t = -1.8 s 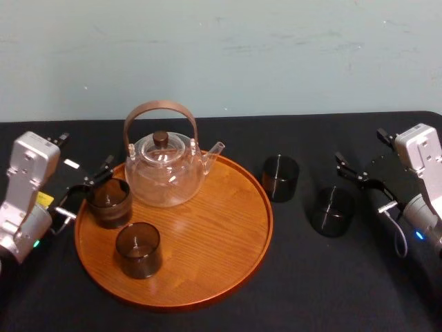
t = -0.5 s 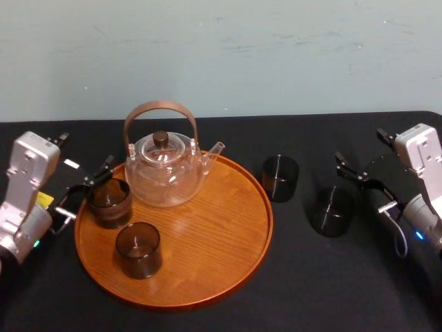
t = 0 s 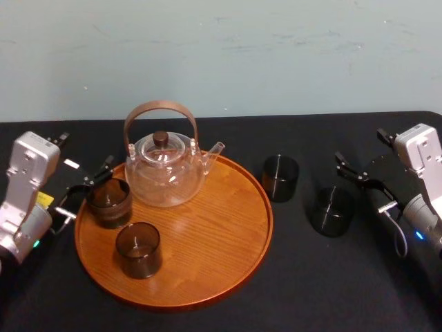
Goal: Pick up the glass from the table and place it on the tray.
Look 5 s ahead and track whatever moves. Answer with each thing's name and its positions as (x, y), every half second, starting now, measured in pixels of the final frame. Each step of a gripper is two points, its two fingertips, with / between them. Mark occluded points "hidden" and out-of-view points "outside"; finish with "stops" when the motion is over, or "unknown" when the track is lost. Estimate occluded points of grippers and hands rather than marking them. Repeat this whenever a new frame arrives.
robot's right gripper: (340, 152)/(379, 132) (340, 153)/(379, 132) (339, 160)/(377, 138) (331, 181)/(368, 157) (331, 195)/(367, 171) (328, 206)/(364, 182) (328, 213)/(364, 190) (327, 220)/(362, 197) (326, 220)/(360, 198) (326, 215)/(359, 193) (320, 214)/(353, 193)

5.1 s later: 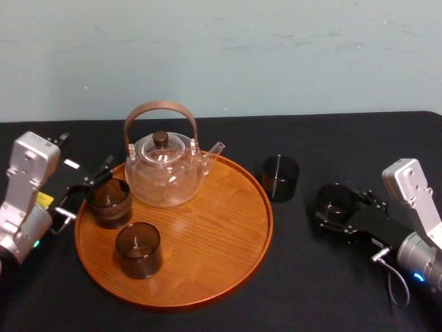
dark tinted glass: (336, 207) (336, 207) (335, 207) (333, 202) (325, 196) (285, 209) (246, 219) (224, 226) (211, 234) (207, 239) (205, 243)
robot's right gripper: (319, 213)/(352, 192) (315, 210)/(348, 189) (316, 209)/(346, 190) (316, 208)/(346, 189) (306, 201)/(336, 178) (266, 217)/(293, 188) (226, 228)/(252, 197) (205, 236)/(230, 203) (191, 244)/(216, 211) (188, 249)/(212, 217) (188, 251)/(212, 219)

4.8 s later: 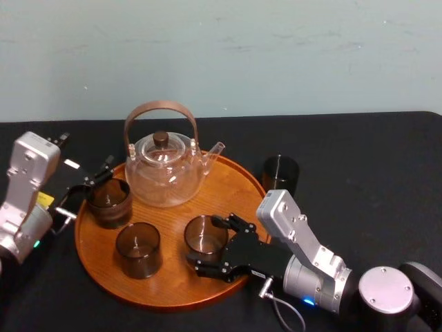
robot's right gripper: (188, 252)/(212, 219) (187, 253)/(213, 217) (190, 246)/(217, 210) (214, 212)/(244, 175) (276, 197)/(310, 169) (315, 180)/(351, 159) (305, 175)/(338, 156) (290, 179)/(321, 158) (282, 179)/(313, 157) (278, 174)/(308, 152) (270, 173)/(300, 151)

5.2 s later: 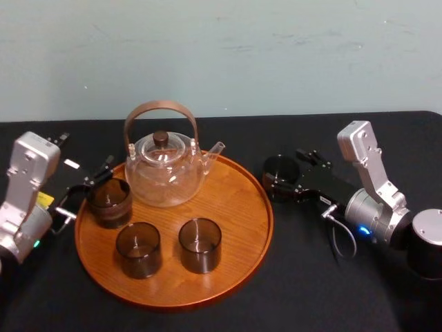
dark tinted glass: (280, 178) (280, 178) (280, 178) (280, 179) (280, 179) (280, 179) (282, 172) (279, 164) (257, 172) (250, 178) (244, 184)
robot's right gripper: (268, 174)/(297, 152) (266, 177)/(294, 156) (266, 179)/(294, 158) (266, 181)/(294, 160) (267, 180)/(295, 160) (268, 179)/(293, 160) (269, 175)/(295, 155) (268, 167)/(294, 144) (244, 177)/(270, 152) (233, 183)/(258, 158) (227, 189)/(251, 165)

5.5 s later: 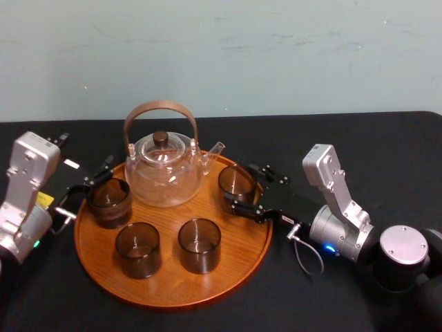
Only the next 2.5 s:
robot's right gripper: (226, 192)/(249, 168) (225, 193)/(251, 166) (232, 183)/(259, 156) (251, 162)/(281, 134) (278, 152)/(311, 126) (318, 159)/(355, 136)

